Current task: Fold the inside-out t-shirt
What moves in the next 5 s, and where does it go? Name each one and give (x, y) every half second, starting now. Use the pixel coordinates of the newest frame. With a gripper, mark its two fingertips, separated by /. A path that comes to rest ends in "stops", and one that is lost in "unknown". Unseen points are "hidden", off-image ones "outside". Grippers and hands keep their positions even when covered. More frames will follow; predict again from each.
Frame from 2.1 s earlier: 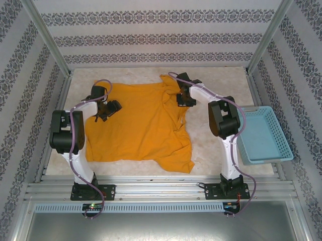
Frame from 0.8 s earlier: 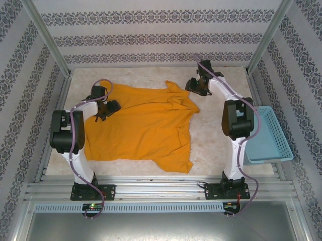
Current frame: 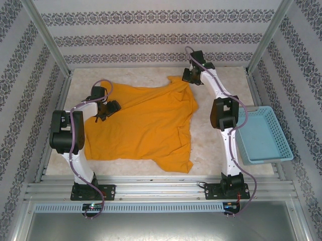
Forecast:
orange t-shirt: (141, 125) (141, 123) (141, 123) (141, 123) (141, 123) (142, 122) (142, 119) (141, 119) (146, 116) (156, 107) (158, 105)
robot's left gripper: (108, 116)/(118, 109) (108, 116)/(118, 109) (108, 116)/(118, 109) (108, 116)/(118, 109) (108, 116)/(118, 110) (108, 116)/(118, 110) (108, 116)/(118, 110) (103, 120)/(114, 113) (105, 132)/(116, 125) (116, 117)/(128, 111) (102, 137)/(114, 132)
robot's right gripper: (187, 80)/(188, 80) (189, 74)/(192, 75) (185, 79)/(191, 82) (184, 83)/(185, 84) (186, 74)/(186, 74) (183, 62)/(183, 62) (178, 55)/(186, 58) (180, 88)/(190, 92) (169, 119)/(179, 122) (188, 101)/(197, 106) (186, 116)/(196, 120)

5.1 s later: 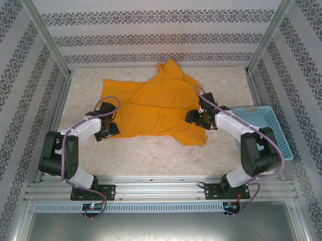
orange t-shirt: (158, 105) (158, 106) (157, 106) (160, 104) (164, 103) (167, 101) (167, 101) (167, 101) (166, 101) (166, 100) (164, 98)
robot's left gripper: (103, 137)/(114, 133) (104, 139)/(111, 136) (106, 138)/(108, 138) (108, 132)/(108, 131) (110, 118)/(110, 118) (110, 109)/(120, 106) (117, 112)/(126, 111) (119, 111)/(119, 111) (108, 108)/(108, 108) (116, 84)/(116, 84) (116, 100)/(116, 100)
robot's right gripper: (188, 120)/(198, 123) (190, 129)/(200, 133) (193, 130)/(203, 134) (203, 128)/(203, 128) (214, 117)/(215, 117) (209, 107)/(209, 107) (209, 108)/(209, 108) (211, 109)/(212, 109) (215, 110)/(216, 110) (220, 100)/(220, 100) (215, 103)/(216, 103)

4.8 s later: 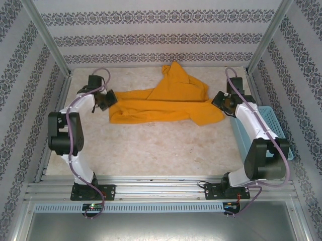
orange t-shirt: (167, 100) (159, 96) (165, 100) (163, 99) (162, 99) (162, 99) (162, 99) (161, 101) (161, 113) (161, 119) (155, 99)
robot's left gripper: (115, 101)/(115, 101) (119, 69)/(119, 69) (115, 92)/(115, 92) (105, 95)/(105, 95) (104, 98)/(104, 98) (104, 98)/(104, 98) (104, 98)/(104, 98) (101, 106)/(101, 106) (98, 139)/(98, 139) (100, 151)/(100, 151) (95, 92)/(95, 92)
robot's right gripper: (217, 102)/(218, 103) (216, 100)/(217, 100) (216, 102)/(216, 102) (201, 93)/(209, 97) (208, 101)/(216, 107) (207, 101)/(212, 105) (211, 101)/(212, 101) (220, 105)/(220, 105) (224, 136)/(225, 137) (224, 153)/(224, 153) (226, 95)/(226, 95)

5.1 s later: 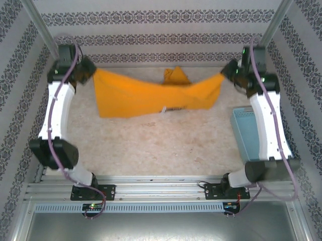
orange t-shirt: (153, 94) (158, 102) (163, 109) (160, 81) (155, 45) (159, 76) (159, 106) (159, 108) (158, 105) stops
robot's left gripper: (92, 70)/(92, 70) (77, 45)/(77, 45) (76, 46)/(76, 46) (92, 42)/(92, 42) (62, 8)/(62, 8) (93, 74)/(93, 74) (104, 133)/(104, 133) (99, 136)/(99, 136) (100, 116)/(100, 116) (100, 109)/(103, 105) (114, 117)/(123, 111)
robot's right gripper: (227, 71)/(228, 71) (257, 39)/(258, 40) (268, 37)/(269, 37) (238, 28)/(238, 29) outside (222, 66)/(222, 66) (219, 134)/(219, 134) (226, 130)/(226, 130) (216, 97)/(216, 97) (206, 84)/(211, 87) (206, 108)/(215, 113)

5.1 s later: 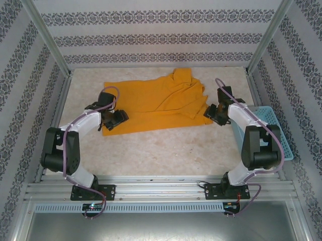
orange t-shirt: (157, 103) (157, 102) (155, 102) (155, 102) (155, 102) (155, 102) (154, 103) (153, 104) (156, 108) (158, 112) (159, 113)
robot's left gripper: (116, 124)/(125, 119) (114, 129)/(123, 123) (111, 127)/(119, 121) (110, 127)/(118, 121) (110, 126)/(118, 121) (108, 126)/(117, 120) (108, 126)/(116, 121) (107, 120)/(116, 115) (112, 126)/(121, 121) (117, 141)/(126, 135) (101, 98)/(111, 91)
robot's right gripper: (207, 116)/(215, 120) (208, 122)/(213, 126) (210, 119)/(214, 121) (208, 127)/(212, 130) (206, 124)/(208, 126) (212, 122)/(212, 122) (213, 122)/(218, 124) (198, 113)/(205, 116) (201, 122)/(206, 127) (211, 130)/(217, 135) (201, 91)/(209, 95)

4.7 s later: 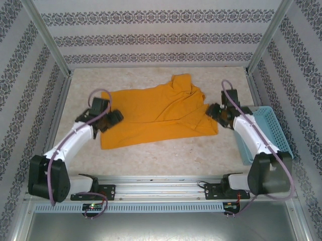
orange t-shirt: (159, 113) (159, 113) (159, 113) (159, 114) (159, 114) (155, 111) (152, 111) (153, 119) (156, 124) stops
robot's left gripper: (109, 125)/(120, 118) (100, 95)/(109, 89) (101, 95)/(108, 90) (104, 95)/(106, 94) (104, 96)/(104, 95) (97, 90)/(97, 90) (98, 88)/(98, 88) (99, 103)/(99, 103) (99, 129)/(103, 125) (94, 115)/(101, 110) (100, 126)/(106, 121)
robot's right gripper: (209, 113)/(217, 118) (197, 89)/(205, 93) (192, 80)/(200, 83) (187, 74)/(194, 78) (189, 78)/(189, 78) (187, 66)/(188, 66) (188, 76)/(189, 76) (196, 96)/(196, 96) (198, 120)/(203, 122) (190, 96)/(197, 97) (190, 112)/(195, 112)

